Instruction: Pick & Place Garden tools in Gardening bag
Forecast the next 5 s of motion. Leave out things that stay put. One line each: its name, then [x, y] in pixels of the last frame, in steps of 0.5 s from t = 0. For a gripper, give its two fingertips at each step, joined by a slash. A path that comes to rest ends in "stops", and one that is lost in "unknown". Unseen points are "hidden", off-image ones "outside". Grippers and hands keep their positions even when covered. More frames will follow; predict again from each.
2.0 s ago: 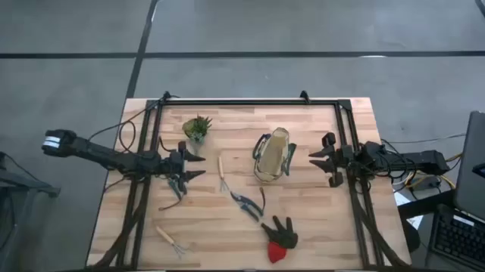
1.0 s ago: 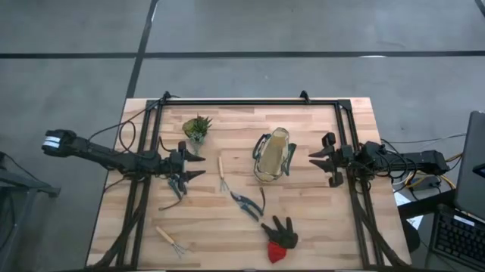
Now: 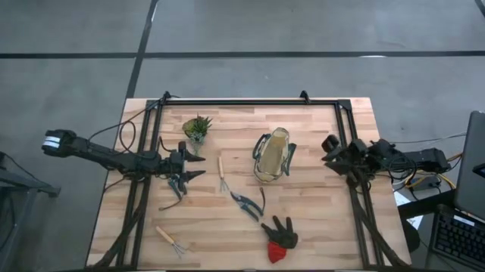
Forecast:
black and red glove: [280, 240] [280, 240] [280, 240] [280, 240] [279, 239] [278, 233] [279, 210] [283, 169] [284, 144] [279, 144] [275, 147]
robot's right gripper: [324, 163]/[321, 160] [311, 196]/[309, 193] [295, 226]/[289, 214] [290, 246]/[283, 233] [285, 252]/[279, 241] [282, 248]/[282, 247] [280, 222]/[279, 221] [284, 173]/[284, 172] [285, 151]/[285, 151] [282, 154]/[281, 153] [281, 154]/[278, 146]

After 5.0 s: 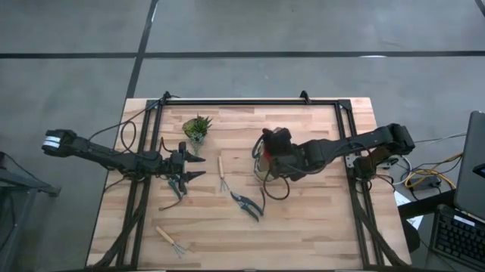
black and red glove: [275, 147] [273, 149] [271, 153] [272, 153] [271, 154] [270, 154] [269, 153] [267, 153] [263, 152] [258, 152] [252, 152]
tan and green gardening bag: [273, 155] [272, 155] [272, 156] [272, 156] [272, 156] [271, 155] [270, 155] [269, 155] [265, 153] [260, 152] [252, 154]
robot's right gripper: [281, 154]/[278, 146] [282, 142]/[282, 133] [276, 150]/[276, 143] [278, 156]/[278, 151] [277, 159]/[276, 153] [282, 177]/[279, 168] [277, 176]/[276, 173] [268, 173]/[268, 173] [258, 161]/[258, 161] [250, 164]/[250, 164] [237, 162]/[237, 162]

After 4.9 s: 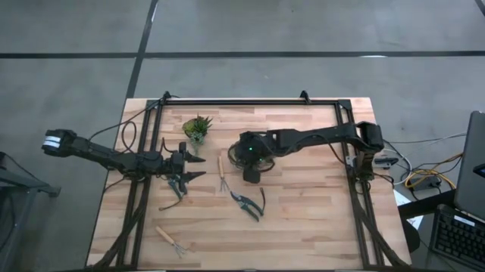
blue-handled pruning shears: [247, 206] [247, 206] [247, 206] [247, 206] [247, 206] [247, 206] [248, 206] [254, 205] [267, 192] [277, 176] [283, 169]
robot's right gripper: [238, 163]/[238, 163] [239, 163]/[239, 162] [238, 168]/[237, 159] [241, 194]/[238, 185] [243, 209]/[241, 201] [258, 210]/[257, 203] [259, 211]/[258, 204] [262, 208]/[261, 206] [288, 192]/[288, 191] [294, 170]/[294, 169] [301, 161]/[302, 160]

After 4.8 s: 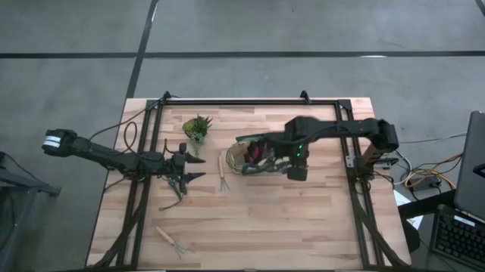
blue-handled pruning shears: [279, 164] [288, 178] [294, 187] [293, 190] [293, 192] [294, 193] [294, 193] [293, 194] stops
robot's right gripper: [298, 165]/[298, 163] [306, 170]/[306, 169] [305, 185]/[305, 183] [303, 186]/[302, 178] [295, 197]/[296, 189] [303, 189]/[303, 182] [306, 185]/[305, 184] [309, 188]/[307, 187] [302, 190]/[299, 186] [301, 196]/[302, 191] [309, 205]/[312, 199]

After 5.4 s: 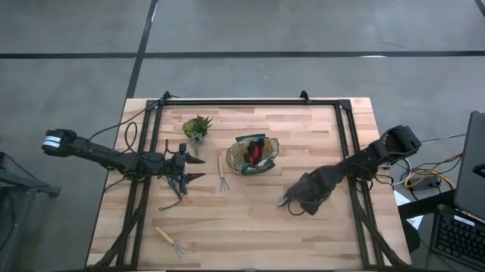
blue-handled pruning shears: [290, 196] [289, 194] [286, 197] [286, 198] [286, 198] [290, 197] [298, 186] [294, 159] [288, 149] [287, 148] [281, 145]
robot's right gripper: [315, 200]/[319, 194] [302, 184]/[306, 180] [294, 175]/[297, 172] [290, 179]/[294, 177] [288, 185]/[295, 179] [288, 183]/[293, 179] [288, 174]/[288, 173] [284, 154]/[284, 153] [287, 142]/[288, 141] [288, 140]/[289, 139] [283, 137]/[283, 136]

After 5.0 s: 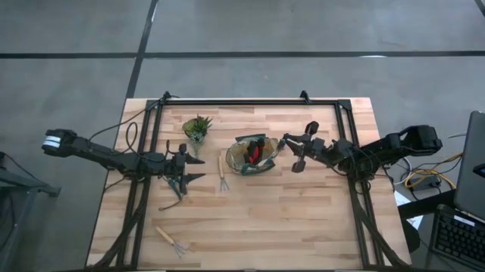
blue-handled pruning shears: [281, 145] [275, 149] [269, 147] [270, 147] [271, 147] [273, 147] stops
robot's right gripper: [283, 137]/[283, 136] [276, 142]/[276, 141] [269, 142]/[270, 140] [270, 142]/[271, 140] [271, 140]/[273, 138] [270, 143]/[272, 138] [276, 140]/[280, 132] [282, 149]/[284, 140] [287, 164]/[286, 156] [299, 166]/[299, 166] [313, 153]/[313, 153]

